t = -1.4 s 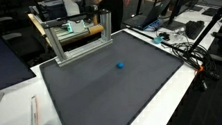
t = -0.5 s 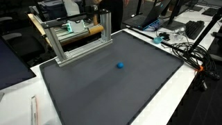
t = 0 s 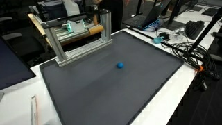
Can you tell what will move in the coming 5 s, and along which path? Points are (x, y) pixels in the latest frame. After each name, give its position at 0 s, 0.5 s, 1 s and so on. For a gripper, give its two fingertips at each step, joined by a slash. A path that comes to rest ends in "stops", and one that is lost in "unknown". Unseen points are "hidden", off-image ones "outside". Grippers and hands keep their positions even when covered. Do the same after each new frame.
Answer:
gripper: outside outside (90, 4)/(103, 3) (90, 7)/(103, 6) (90, 7)/(103, 6) (89, 8)/(101, 7) (88, 9)/(100, 8) (87, 10)/(99, 9) (87, 10)/(98, 9) (91, 10)/(97, 9) (91, 10)/(97, 10)

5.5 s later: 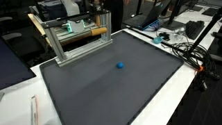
wooden roller: (99, 28) (106, 29) (114, 35) (121, 41) (122, 47) (123, 52) (123, 57) (123, 58) (124, 59) (124, 59) (125, 60)
gripper: (94, 11)/(100, 10) (101, 11)/(108, 10) (113, 13)/(120, 12) (119, 20)/(126, 19) (121, 26)/(127, 25) (122, 36)/(127, 34) (121, 41)/(127, 39) (121, 42)/(126, 40) (121, 43)/(127, 41) (122, 44)/(127, 41) (122, 45)/(127, 43)

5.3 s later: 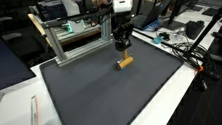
blue dough: (121, 66) (122, 66) (122, 66) (122, 66) (121, 66) (116, 61) (119, 64) (120, 66) stops
wooden roller: (125, 61) (125, 60) (124, 60) (124, 60) (122, 59) (116, 57) (117, 58) (116, 54) (115, 47) (119, 43) (121, 42)
gripper: (121, 46)/(127, 43) (121, 46)/(126, 43) (121, 46)/(126, 43) (121, 46)/(125, 43) (120, 45)/(123, 42) (114, 45)/(118, 42) (114, 45)/(118, 42) (112, 39)/(117, 36) (109, 29)/(117, 28) (117, 25)/(125, 25) (121, 23)/(129, 24)

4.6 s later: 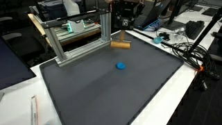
wooden roller: (121, 42) (122, 42) (124, 47) (123, 55) (121, 59) (122, 59) (123, 59) (119, 58) (119, 56) (122, 58) (123, 59)
gripper: (119, 24)/(128, 25) (121, 23)/(129, 24) (123, 29)/(131, 30) (122, 40)/(129, 42) (120, 44)/(127, 46) (122, 44)/(129, 47) (122, 45)/(129, 47) (118, 42)/(125, 45) (117, 39)/(124, 41) (122, 42)/(129, 44) (122, 45)/(129, 48)

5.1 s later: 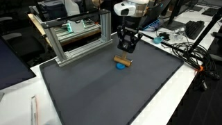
wooden roller: (123, 60) (122, 60) (120, 61) (121, 61) (121, 61) (121, 62) (121, 62) (121, 62) stops

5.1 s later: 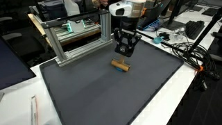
wooden roller: (121, 64) (121, 65) (120, 65) (120, 66) (120, 67) (118, 70) (116, 75) (121, 73) (135, 61) (140, 56) (134, 57)
gripper: (120, 49)/(127, 52) (120, 49)/(127, 52) (119, 50)/(127, 53) (119, 51)/(126, 53) (119, 51)/(126, 54) (117, 55)/(124, 57) (115, 57)/(123, 59) (114, 55)/(124, 55) (133, 37)/(142, 35) (136, 40)/(141, 36) (132, 42)/(136, 38)

